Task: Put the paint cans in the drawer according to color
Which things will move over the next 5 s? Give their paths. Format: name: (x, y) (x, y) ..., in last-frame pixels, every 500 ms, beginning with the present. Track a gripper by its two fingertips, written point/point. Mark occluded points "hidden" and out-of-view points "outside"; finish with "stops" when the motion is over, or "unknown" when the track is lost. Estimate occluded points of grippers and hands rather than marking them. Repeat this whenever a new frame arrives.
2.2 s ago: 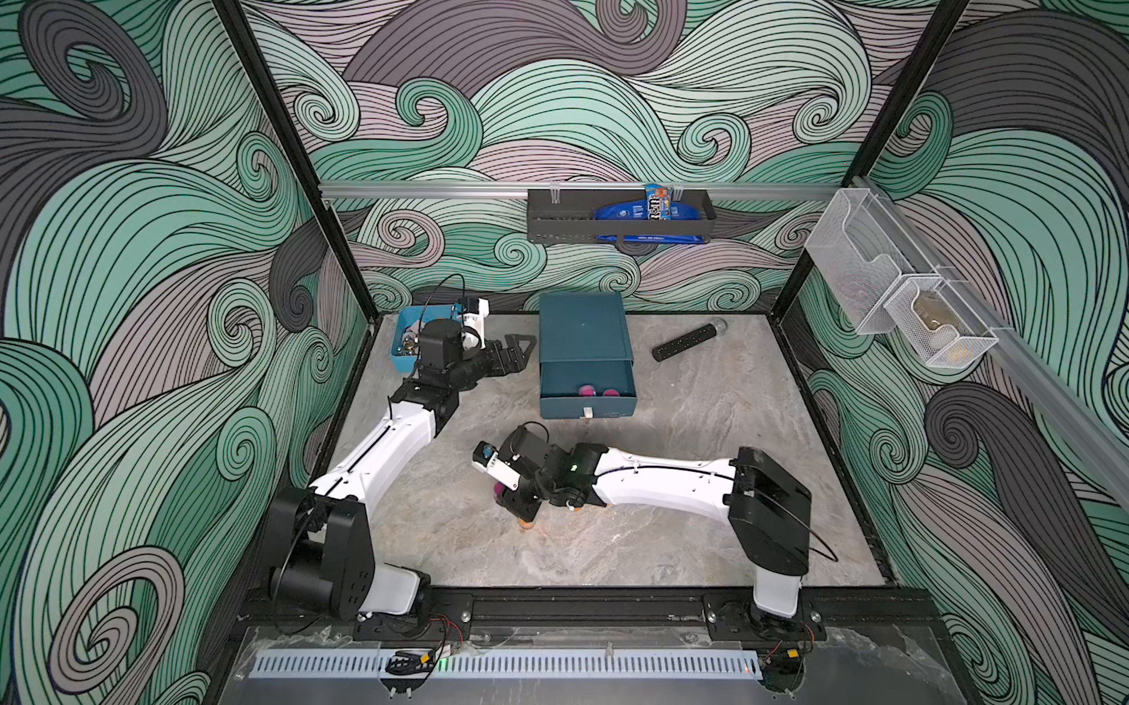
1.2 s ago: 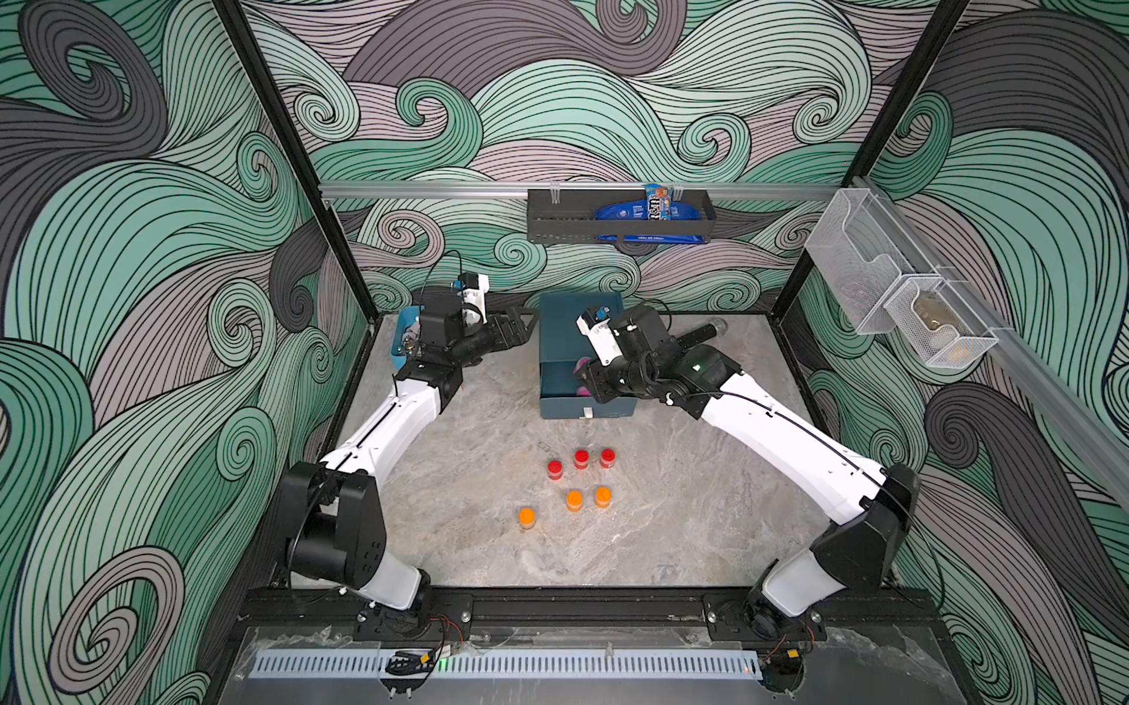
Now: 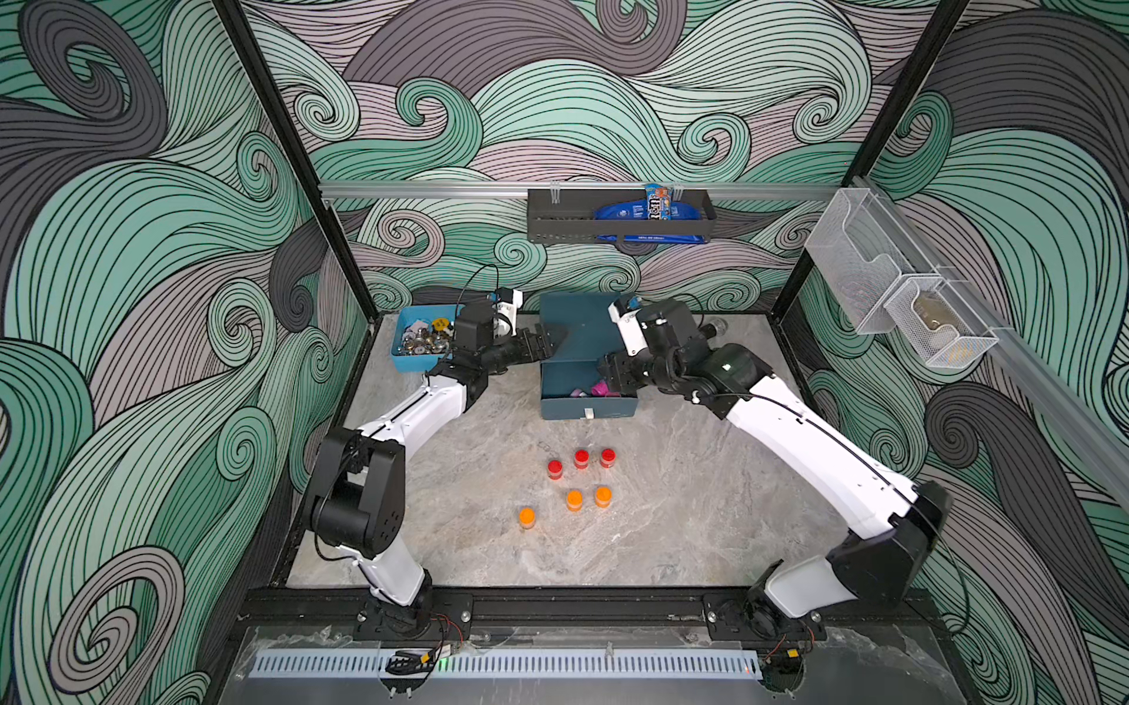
right gripper: (602, 379)/(602, 358) (640, 412)/(637, 393) (650, 421)/(650, 413) (632, 420)/(634, 415) (620, 395)/(620, 390) (616, 370)/(617, 364) (616, 376)/(617, 371) (609, 377)/(610, 372) (610, 379)/(611, 373) (602, 399)/(602, 391) (591, 404)/(591, 393)

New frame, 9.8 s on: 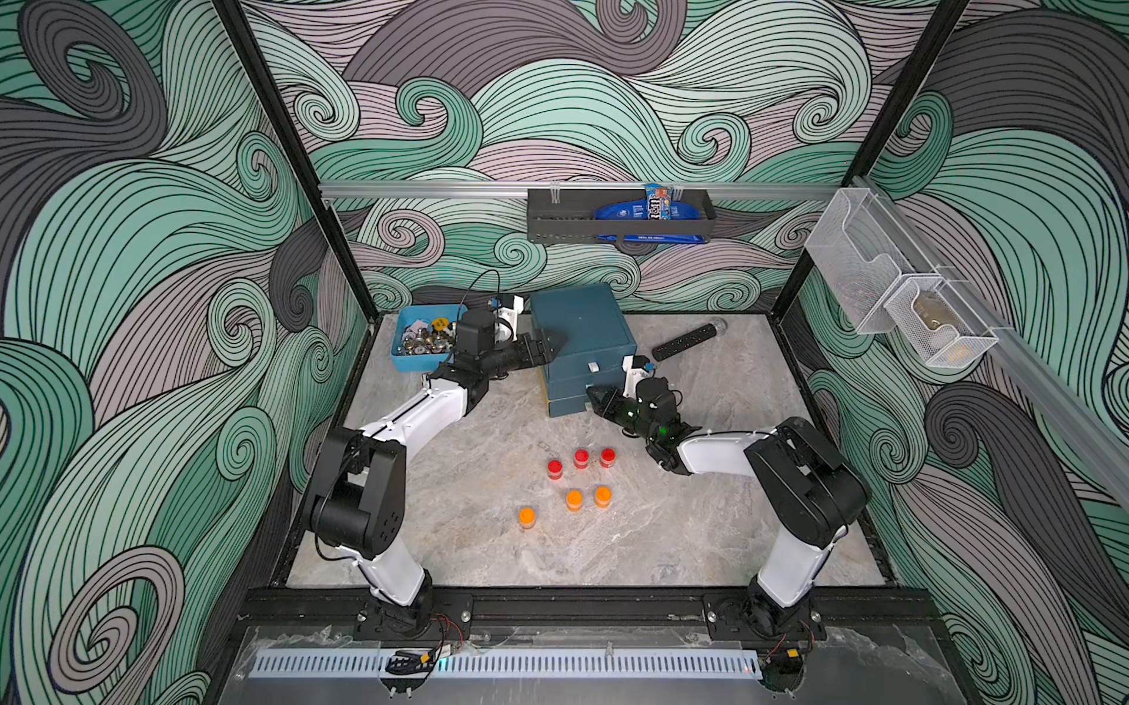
orange paint can: (603, 497) (603, 497) (603, 497) (603, 497) hidden hidden hidden hidden hidden hidden (624, 397)
right gripper: (586, 393)/(587, 388) (599, 410)/(601, 405) (606, 428)/(607, 421) (599, 452)/(599, 440) (594, 489)/(596, 473) (595, 505)/(597, 487) (598, 471)/(600, 452) (616, 402)/(618, 384) (617, 398)/(620, 380) (606, 408)/(608, 381) (587, 454)/(587, 429)

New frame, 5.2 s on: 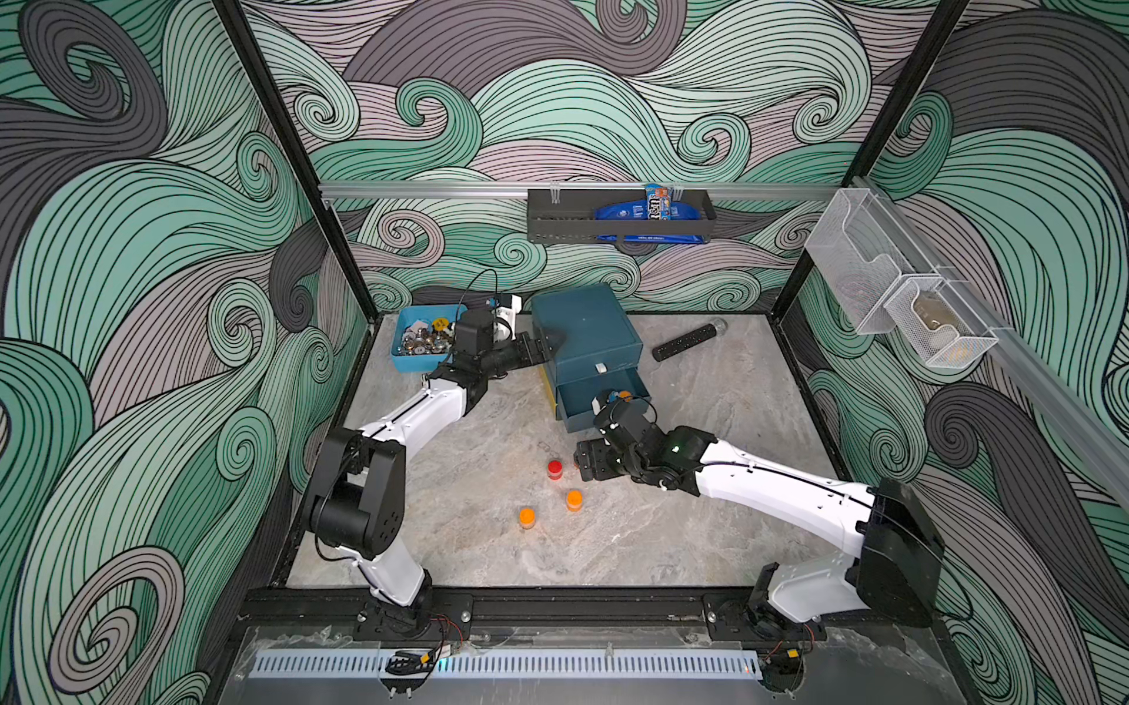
orange paint can: (573, 501) hidden hidden hidden hidden hidden hidden hidden (586, 405) stops
right gripper: (579, 472)/(579, 448) (563, 511)/(563, 488) (561, 511)/(566, 490) (564, 510)/(568, 491) (567, 460)/(571, 442) (576, 394)/(581, 376) (566, 420)/(567, 401) (554, 447)/(551, 426) (538, 492)/(533, 469) (521, 527)/(516, 502) (519, 532)/(516, 508)

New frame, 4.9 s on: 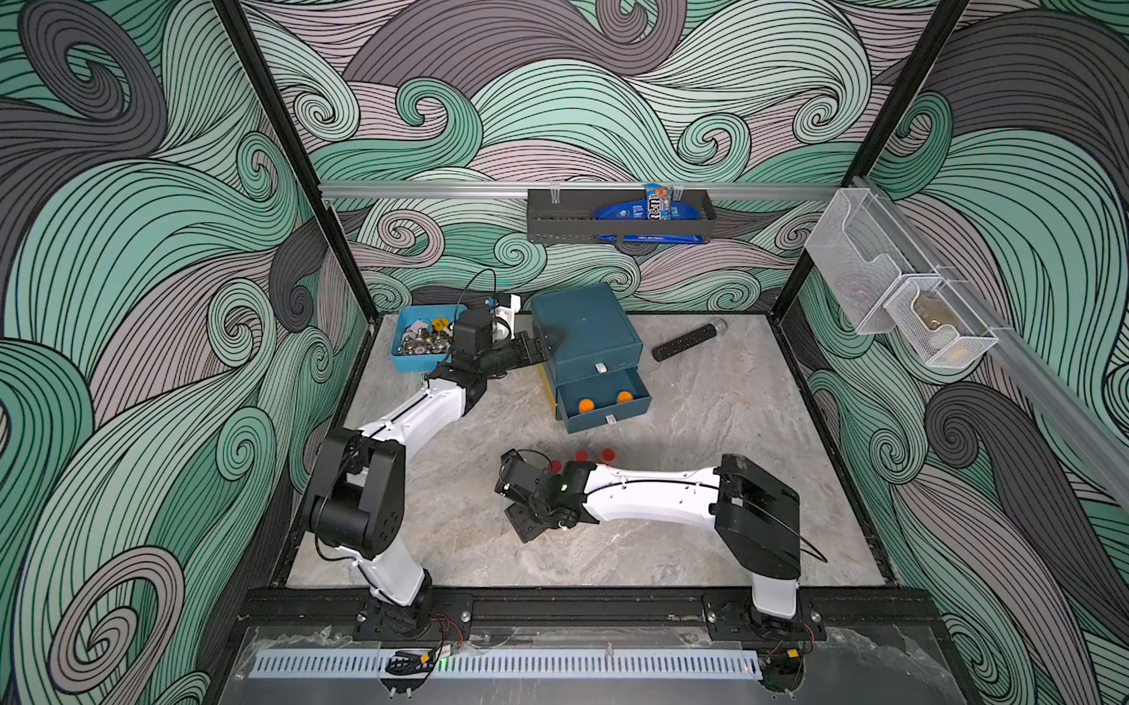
right gripper: (519, 532)/(515, 508) (520, 531)/(519, 511) (524, 521)/(520, 501) (580, 423)/(578, 403) (602, 408)/(599, 388) (606, 410)/(603, 389) (635, 434)/(631, 414) (628, 433)/(627, 419) (612, 412)/(613, 405) (615, 402)/(617, 394) (627, 395)/(627, 387)

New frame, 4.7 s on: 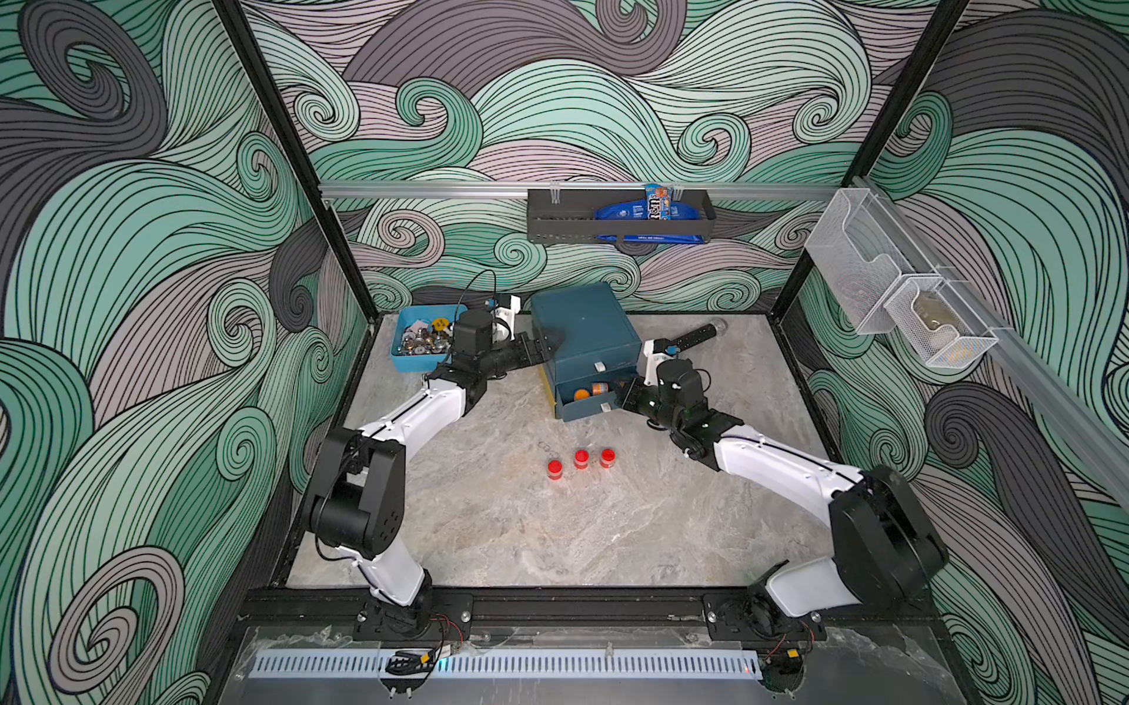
right gripper: (617, 400)/(619, 391) (627, 398)/(627, 391) (612, 413)/(614, 408) (605, 395)/(606, 390) (599, 386)/(601, 381) (603, 395)/(605, 390) (600, 407)/(603, 402) (591, 414)/(594, 408) (590, 411)/(593, 405) (593, 407)/(596, 404) (599, 413)/(600, 409)

